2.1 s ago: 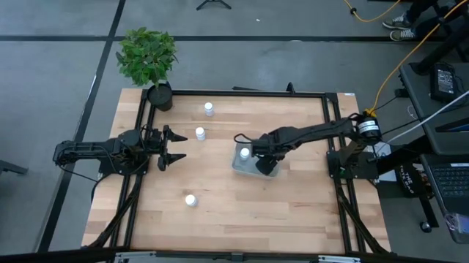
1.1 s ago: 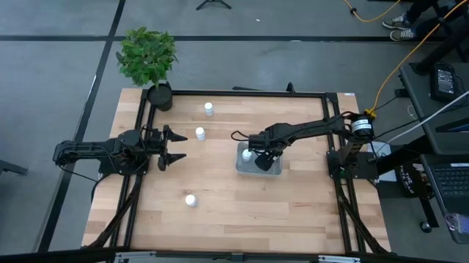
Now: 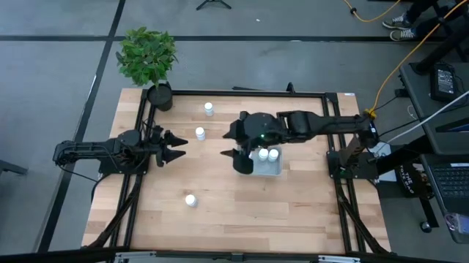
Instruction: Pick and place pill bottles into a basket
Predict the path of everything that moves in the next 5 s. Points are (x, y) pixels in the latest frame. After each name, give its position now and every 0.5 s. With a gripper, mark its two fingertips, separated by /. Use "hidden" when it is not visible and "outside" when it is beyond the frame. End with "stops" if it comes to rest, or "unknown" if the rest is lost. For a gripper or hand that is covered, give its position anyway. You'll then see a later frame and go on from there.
robot's left gripper: (188, 142)/(186, 152) (188, 147)/(181, 154) (178, 140)/(165, 150) (176, 125)/(167, 135) (174, 118)/(169, 131) (199, 140)/(198, 153) (183, 173)/(187, 186) (184, 196)/(189, 212) (192, 184)/(198, 200) (189, 190)/(197, 205) (189, 192)/(197, 207)
robot's right gripper: (222, 152)/(224, 137) (245, 154)/(249, 139) (308, 117)/(310, 104) (324, 132)/(319, 118) (332, 130)/(328, 118) (323, 143)/(319, 131) (322, 139)/(320, 127) (322, 140)/(320, 127) (324, 145)/(320, 132) (323, 149)/(318, 136) (323, 149)/(319, 136)

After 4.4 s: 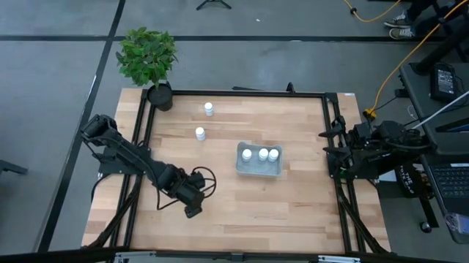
white pill bottle: hidden hidden hidden hidden (237, 152) (238, 143) (238, 141) (239, 146) stops
robot's left gripper: (191, 189)/(198, 204) (189, 192)/(197, 206) (192, 196)/(197, 206) (203, 193)/(207, 200) (232, 157)/(235, 165) (242, 137)/(244, 144) (242, 139)/(244, 146) (243, 142)/(244, 150) stops
robot's right gripper: (322, 149)/(318, 136) (323, 149)/(319, 136) (323, 149)/(319, 136) (323, 149)/(319, 136) (319, 152)/(316, 139) (317, 157)/(314, 144) (307, 158)/(305, 145) (302, 164)/(297, 152) (297, 154)/(294, 143) (294, 154)/(292, 143) (291, 157)/(290, 146)

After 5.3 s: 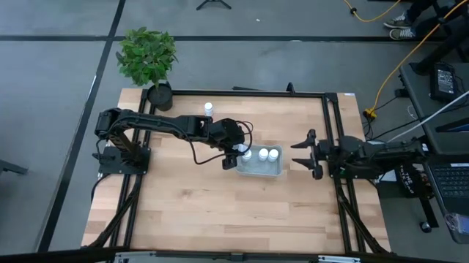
gray plastic basket: (259, 159) (259, 159) (259, 159) (259, 159) (259, 159) (259, 159) (257, 160) (255, 161) (248, 162) stops
white pill bottle: (263, 155) (263, 155) (263, 155) (263, 155) (263, 155) (263, 155) (261, 155) (259, 156) (252, 158) stops
white pill bottle: (273, 156) (273, 156) (273, 156) (273, 156) (273, 156) (273, 156) (271, 157) (268, 159) (262, 161) stops
white pill bottle: (241, 149) (241, 149) (241, 149) (242, 150) (244, 156) (244, 161) (241, 163) (238, 164) (234, 166) stops
robot's left gripper: (243, 145)/(244, 153) (243, 144)/(244, 153) (244, 144)/(245, 152) (245, 146)/(245, 154) (249, 153)/(249, 161) (248, 158)/(247, 166) (241, 160)/(240, 168) (238, 161)/(237, 168) (235, 162)/(234, 169) stops

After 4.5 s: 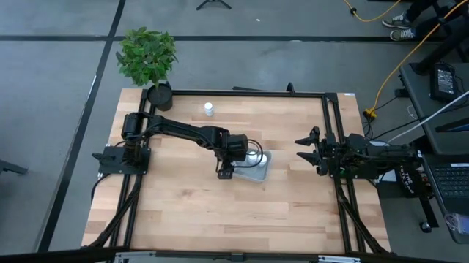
robot's left gripper: (235, 161)/(234, 170) (234, 159)/(233, 169) (239, 145)/(239, 156) (215, 126)/(217, 138) (204, 119)/(206, 130) (199, 122)/(202, 132) (201, 127)/(204, 136) (198, 120)/(202, 129) (197, 119)/(201, 128) (196, 124)/(200, 133) (197, 122)/(201, 134)

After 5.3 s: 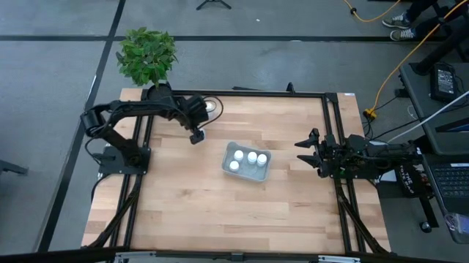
white pill bottle: (200, 134) hidden hidden (229, 136) (240, 145) (245, 158) (246, 167) (245, 170) stops
robot's left gripper: (200, 125)/(204, 137) (201, 128)/(204, 137) (203, 133)/(204, 139) (222, 130)/(223, 137) (245, 140)/(243, 148) (248, 158)/(246, 166) (248, 162)/(247, 170) (248, 165)/(247, 173) (248, 165)/(247, 175) (249, 160)/(248, 170) (243, 135)/(241, 147)

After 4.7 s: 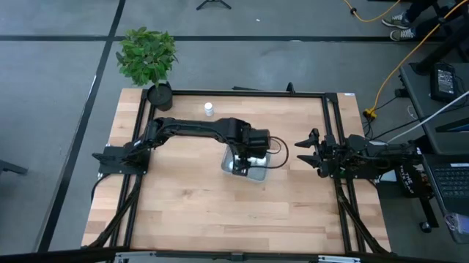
white pill bottle: (209, 109) (209, 109) (209, 109) (209, 109) (209, 109) (209, 109) (209, 109) (209, 109) (209, 110) (210, 113) (229, 126)
robot's left gripper: (251, 152)/(248, 164) (232, 119)/(232, 131) (213, 84)/(219, 94) (208, 85)/(216, 96) (210, 90)/(218, 101) (194, 104)/(201, 116) (205, 96)/(212, 108) (206, 100)/(213, 111) (207, 103)/(213, 112) (210, 109)/(213, 113) (228, 118)/(230, 124)

